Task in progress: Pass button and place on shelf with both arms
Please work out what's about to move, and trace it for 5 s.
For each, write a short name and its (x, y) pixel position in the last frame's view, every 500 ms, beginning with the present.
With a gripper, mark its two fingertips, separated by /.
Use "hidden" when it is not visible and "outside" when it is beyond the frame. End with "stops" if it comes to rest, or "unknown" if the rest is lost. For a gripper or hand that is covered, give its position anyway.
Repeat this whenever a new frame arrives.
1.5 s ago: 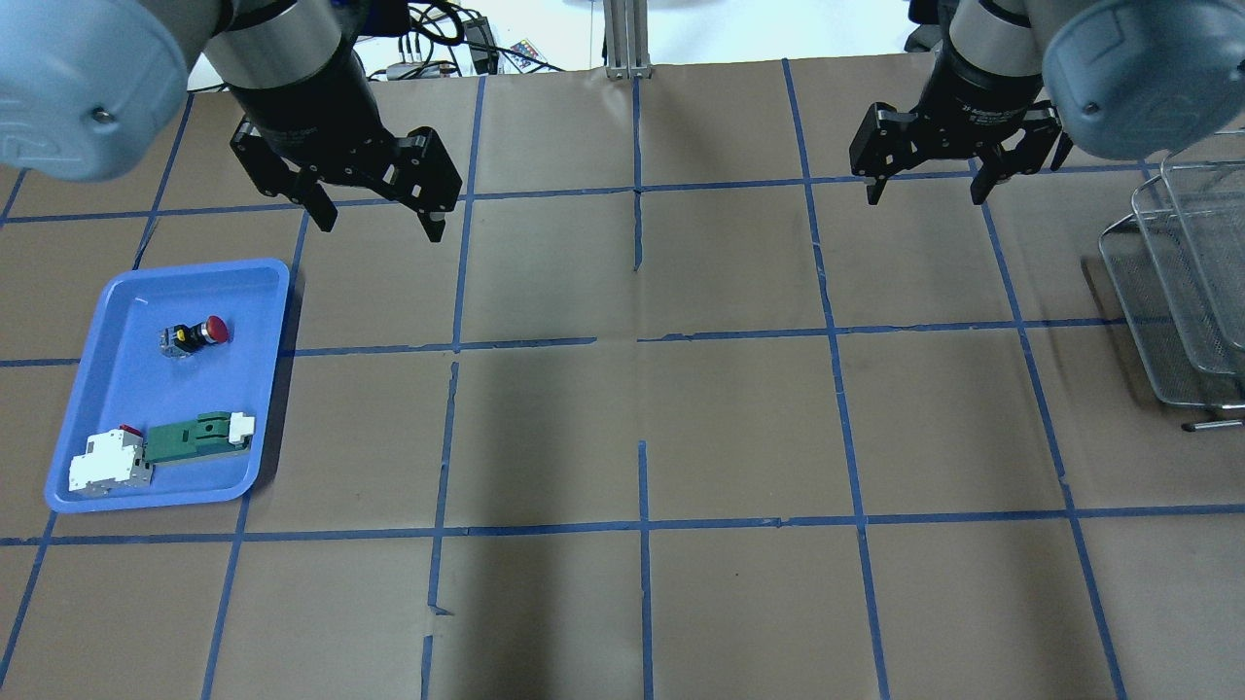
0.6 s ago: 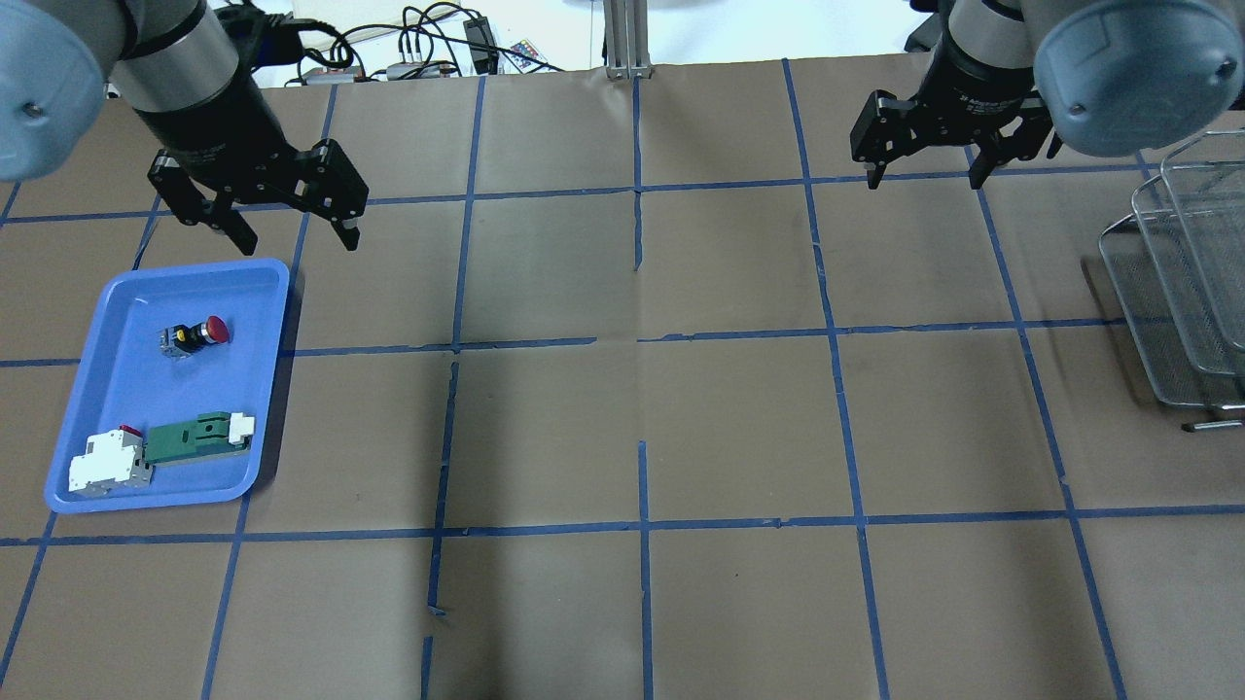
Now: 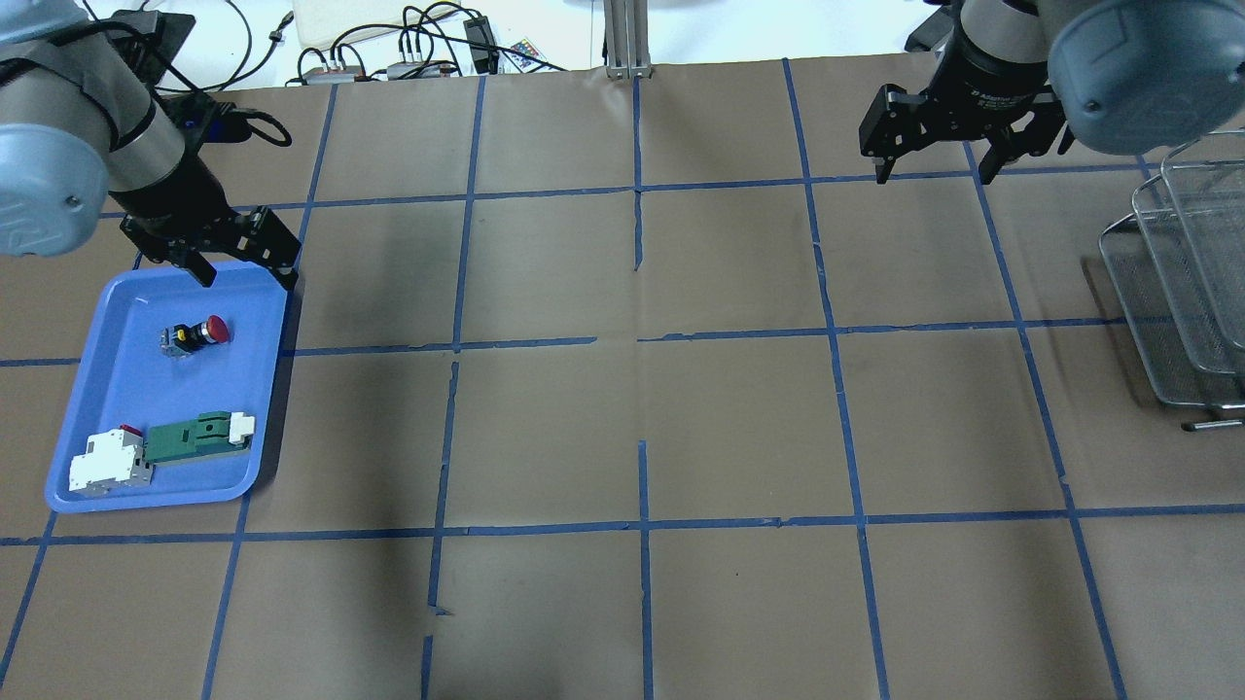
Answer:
red push button: (194, 336) (194, 336) (194, 336) (194, 336) (194, 336) (219, 326) (334, 290) (519, 261) (670, 228) (744, 206) (757, 201)
robot's left gripper: (215, 281)/(290, 284) (164, 282)/(208, 320) (155, 279)/(172, 335) (183, 305)/(194, 357) (191, 333)/(195, 354) (207, 325)/(208, 345) (338, 286)/(337, 307) (532, 259)/(531, 282) (686, 221)/(687, 248) (751, 201)/(754, 229) (761, 199)/(764, 227)
robot's right gripper: (884, 175)/(980, 176) (887, 172)/(983, 172) (881, 181)/(978, 184) (828, 208)/(922, 213) (819, 232)/(912, 225) (818, 236)/(910, 223) (826, 229)/(917, 216) (836, 229)/(923, 211) (850, 228)/(934, 207) (860, 224)/(937, 192) (893, 226)/(940, 152)

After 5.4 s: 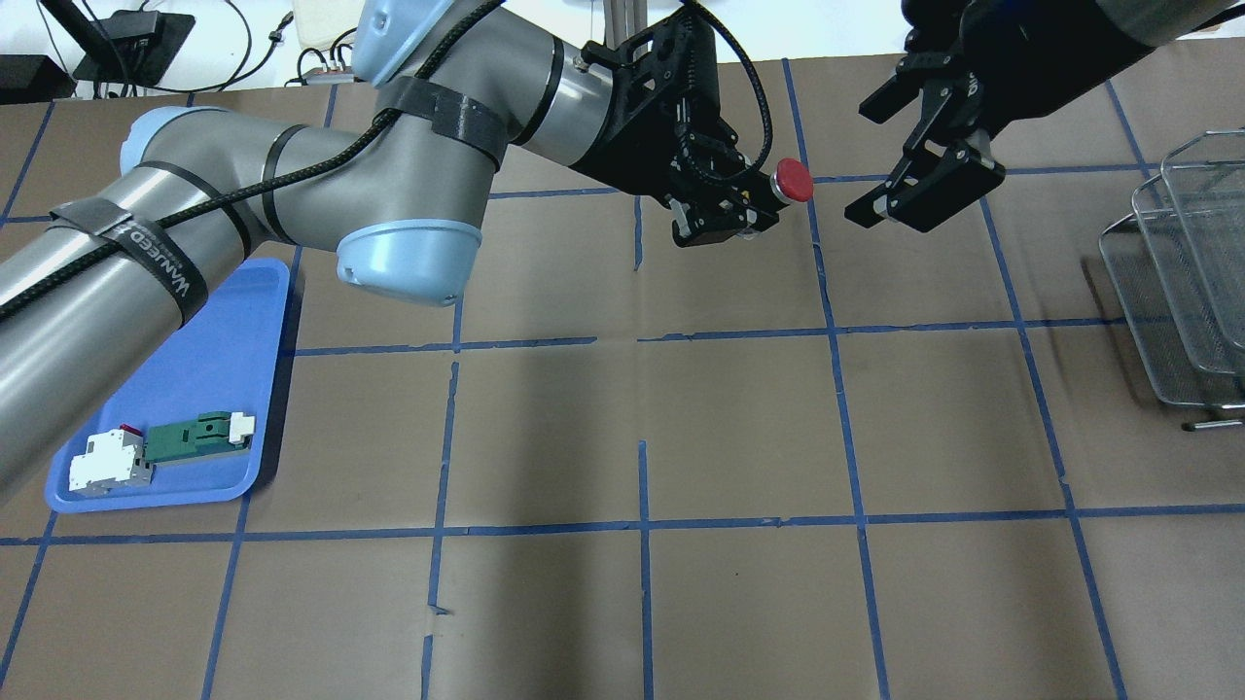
red push button: (766, 196) (777, 193) (784, 190) (786, 187) (787, 185) (788, 185) (788, 185) (794, 183) (806, 181) (1031, 179) (1227, 186)
robot's left gripper: (770, 194)/(773, 223) (780, 190)/(784, 220) (784, 189)/(788, 219) (786, 184)/(791, 215) (787, 181)/(792, 212) (788, 180)/(794, 211) (789, 180)/(795, 211) (784, 171)/(792, 213) (750, 134)/(767, 227) (638, 180)/(663, 260) (535, 243)/(578, 308)
robot's right gripper: (853, 217)/(868, 123) (853, 208)/(858, 113) (830, 205)/(835, 112) (820, 209)/(830, 120) (810, 215)/(820, 127) (793, 222)/(801, 136) (790, 207)/(794, 159) (795, 203)/(799, 162) (803, 202)/(808, 161) (1040, 187)/(1049, 154) outside

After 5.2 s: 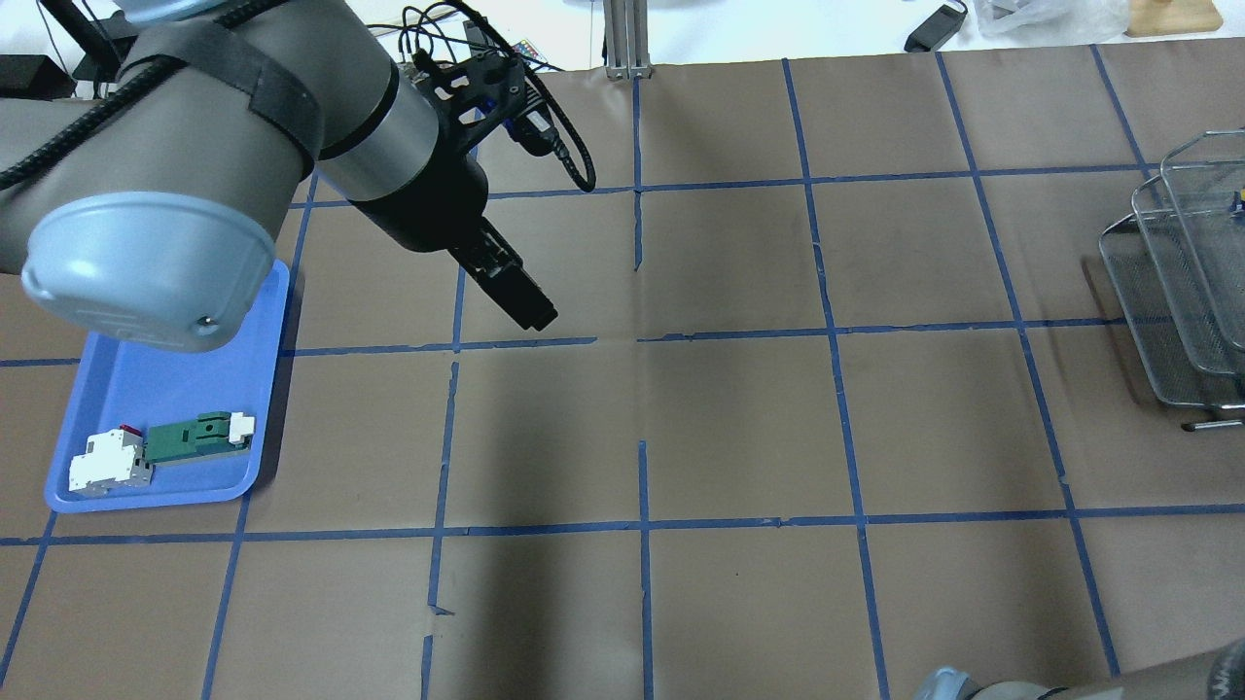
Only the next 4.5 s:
robot's left gripper: (501, 256)/(551, 318) (390, 259)/(468, 304) (328, 258)/(424, 265) stops
robot's right gripper: outside outside outside outside (1197, 209)/outside (1038, 210)/(1113, 173) (955, 188)/(1050, 173) (948, 197)/(1051, 198) (897, 200)/(999, 213) (874, 215)/(981, 221)

